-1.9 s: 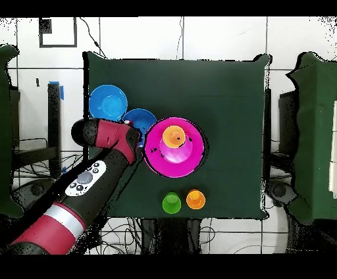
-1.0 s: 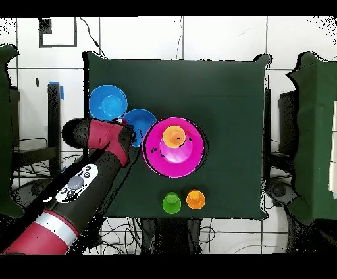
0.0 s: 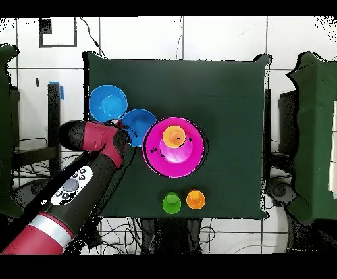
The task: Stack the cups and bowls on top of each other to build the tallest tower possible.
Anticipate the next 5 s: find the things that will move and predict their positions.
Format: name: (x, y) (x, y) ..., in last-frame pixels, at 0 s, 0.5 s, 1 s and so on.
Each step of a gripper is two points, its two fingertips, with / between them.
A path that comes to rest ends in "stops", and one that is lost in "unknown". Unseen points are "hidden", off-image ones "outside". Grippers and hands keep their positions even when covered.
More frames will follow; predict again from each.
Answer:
gripper: (130, 128)/(131, 138) (131, 129)/(132, 139) (130, 129)/(132, 138) (136, 119)/(137, 129) (142, 104)/(143, 115) (135, 92)/(137, 103) (133, 91)/(136, 101) (136, 98)/(139, 107) (138, 105)/(141, 114) (139, 111)/(140, 116) (138, 113)/(138, 113)

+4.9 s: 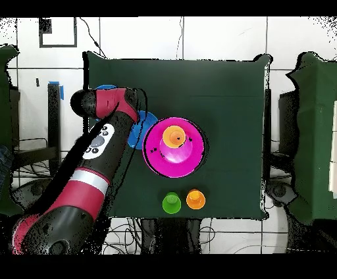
blue bowl: (141, 130) (135, 127) (131, 127) (122, 136) (113, 147) (113, 147) (117, 145) (129, 138) (146, 129) (163, 119) (174, 110)
gripper: (138, 113)/(138, 114) (133, 109)/(133, 109) (132, 102)/(132, 102) (125, 122)/(125, 122) (117, 129)/(117, 129) (121, 124)/(121, 124) (127, 120)/(127, 120) (139, 110)/(139, 110) (155, 103)/(155, 103) (169, 92)/(169, 92) (177, 83)/(177, 83)

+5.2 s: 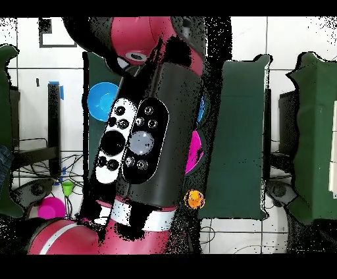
blue bowl: (177, 108) (176, 104) (175, 101) (175, 96) (175, 94) (175, 95) (175, 98) (174, 99) (174, 104) (174, 108) (174, 111)
gripper: (177, 80)/(177, 80) (176, 73)/(176, 73) (174, 72)/(174, 72) (173, 64)/(173, 64) (172, 66)/(172, 66) (173, 70)/(173, 70) (174, 72)/(174, 72) (174, 75)/(174, 75) (173, 79)/(173, 79) (174, 85)/(174, 85) (174, 86)/(174, 86)

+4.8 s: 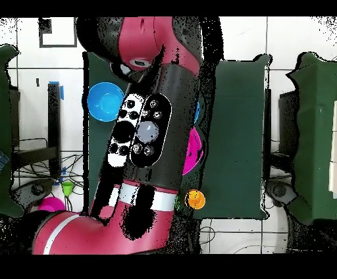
blue bowl: (173, 111) (174, 113) (177, 119) (177, 122) (177, 124) (178, 125) (178, 125) (176, 128) stops
gripper: (173, 85)/(173, 85) (175, 90)/(175, 90) (178, 98)/(178, 98) (178, 99)/(178, 99) (179, 101)/(179, 101) (180, 103)/(180, 103) (180, 103)/(180, 103) (176, 108)/(176, 108) (174, 110)/(174, 110) (175, 108)/(175, 108) (176, 106)/(176, 106)

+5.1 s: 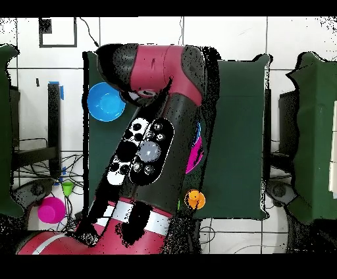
blue bowl: (175, 130) (175, 130) (175, 131) (175, 131) (176, 133) (179, 139) (178, 143) (177, 143) (177, 144) (178, 144) (179, 140)
gripper: (176, 106)/(176, 106) (176, 109)/(176, 109) (176, 109)/(176, 109) (176, 110)/(176, 110) (177, 110)/(177, 110) (179, 117)/(179, 117) (178, 123)/(178, 123) (177, 121)/(177, 121) (177, 123)/(177, 123) (178, 123)/(178, 123) (180, 119)/(180, 119)

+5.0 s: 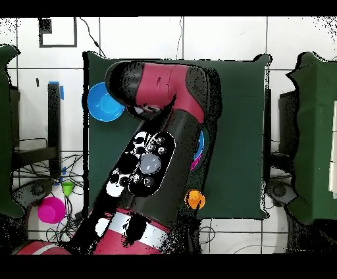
blue bowl: (179, 140) (177, 132) (176, 130) (179, 130) (179, 130) (178, 130) (176, 135) stops
gripper: (180, 119)/(180, 119) (178, 110)/(178, 110) (177, 107)/(177, 107) (177, 109)/(177, 109) (178, 109)/(178, 109) (178, 110)/(178, 110) (177, 114)/(177, 114) stops

